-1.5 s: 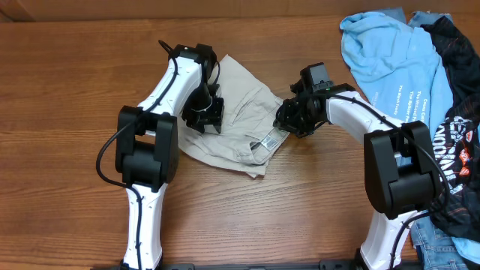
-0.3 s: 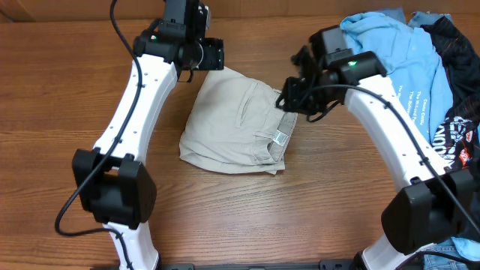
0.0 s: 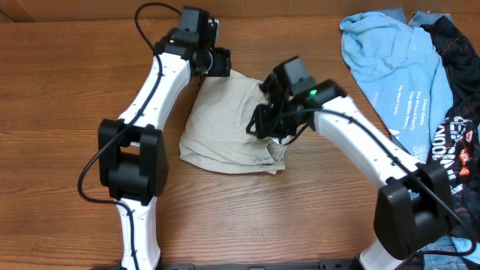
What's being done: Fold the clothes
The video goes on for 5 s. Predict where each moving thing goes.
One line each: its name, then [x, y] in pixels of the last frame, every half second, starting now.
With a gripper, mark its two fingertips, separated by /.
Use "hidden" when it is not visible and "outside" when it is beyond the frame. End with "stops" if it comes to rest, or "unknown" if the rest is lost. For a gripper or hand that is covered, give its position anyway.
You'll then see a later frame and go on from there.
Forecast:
beige folded shorts: [237, 124] [242, 141] [247, 157] [247, 157] [247, 157] [247, 157] [253, 149] [255, 148] [255, 148] [247, 146] [168, 125]
robot's left gripper: [209, 67]/[230, 66] [203, 111]/[222, 110] [190, 148]/[205, 147] [199, 128]/[221, 129] [205, 90]/[236, 95] [223, 91]/[249, 101] [225, 101]/[250, 109] [225, 102]/[251, 111] [233, 109]/[251, 114] [237, 116]/[238, 116] [129, 95]/[131, 95]
robot's right gripper: [247, 135]/[255, 135] [249, 153]/[258, 155] [289, 128]/[297, 131] [299, 108]/[310, 110] [301, 134]/[312, 139] [282, 160]/[294, 164] [289, 140]/[301, 142] [290, 138]/[303, 140] [290, 139]/[303, 140] [294, 138]/[309, 140] [325, 97]/[345, 99]

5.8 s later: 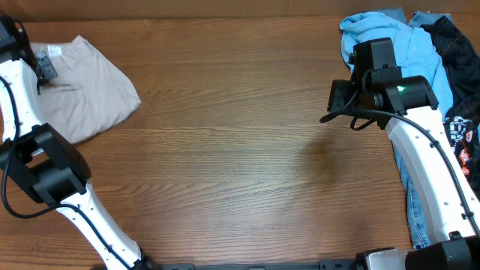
beige folded shorts: [75, 89] [71, 85] [69, 84] [69, 84] [63, 86] [55, 89] stops
robot's left gripper: [34, 75]/[36, 75] [13, 66]/[50, 55] [60, 25]/[81, 21] [147, 50]/[147, 50] [123, 95]/[123, 94] [96, 118]/[96, 118] [118, 96]/[119, 96] [122, 60]/[161, 52] [129, 96]/[169, 88] [140, 144]/[180, 138] [110, 144]/[159, 142]
robot's right gripper: [331, 100]/[351, 103] [331, 100]/[351, 103] [331, 100]/[351, 103] [331, 102]/[351, 105] [331, 104]/[352, 107] [332, 104]/[352, 107] [329, 96]/[352, 100] [309, 76]/[346, 76] [307, 114]/[343, 119] [315, 147]/[352, 155] [335, 158]/[375, 159]

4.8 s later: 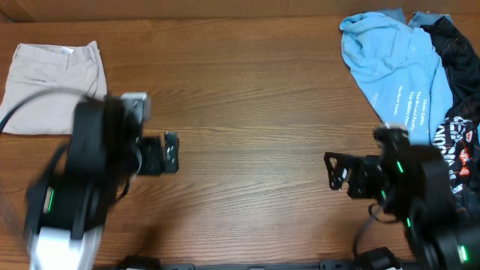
robot's left gripper: [129, 141]/[175, 140] [106, 164]/[155, 161] [107, 181]/[156, 177] [107, 181]/[156, 177] [108, 181]/[156, 178] [108, 181]/[156, 178] [108, 181]/[156, 178] [108, 182]/[156, 179] [109, 175]/[152, 169] [121, 154]/[163, 154] [130, 157]/[171, 159]
robot's right gripper: [326, 157]/[365, 158] [336, 162]/[376, 164] [336, 162]/[376, 164] [354, 162]/[395, 165] [345, 155]/[386, 152] [333, 156]/[374, 149] stops

